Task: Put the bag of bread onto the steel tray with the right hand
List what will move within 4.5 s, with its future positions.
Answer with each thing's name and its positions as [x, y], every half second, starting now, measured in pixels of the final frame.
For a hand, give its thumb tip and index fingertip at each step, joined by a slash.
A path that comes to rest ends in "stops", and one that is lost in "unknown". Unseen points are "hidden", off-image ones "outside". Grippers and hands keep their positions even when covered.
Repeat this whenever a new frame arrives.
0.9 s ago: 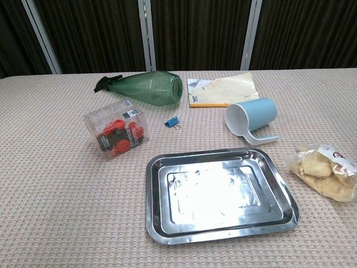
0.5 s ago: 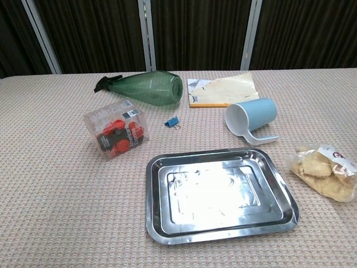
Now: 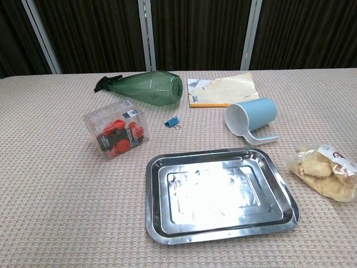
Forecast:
clear plastic bag of bread: [325, 173] [325, 173] [325, 173] [325, 174] [325, 173] [306, 155] [259, 147] [203, 172] [181, 189] [181, 189]
right robot hand: outside outside [356, 179]/[324, 112] [339, 191]/[306, 126] [324, 187]/[304, 147] [299, 166]/[285, 135] [251, 157]/[236, 124] [215, 168]/[190, 124] [264, 152]/[231, 93] [327, 133]/[302, 78]

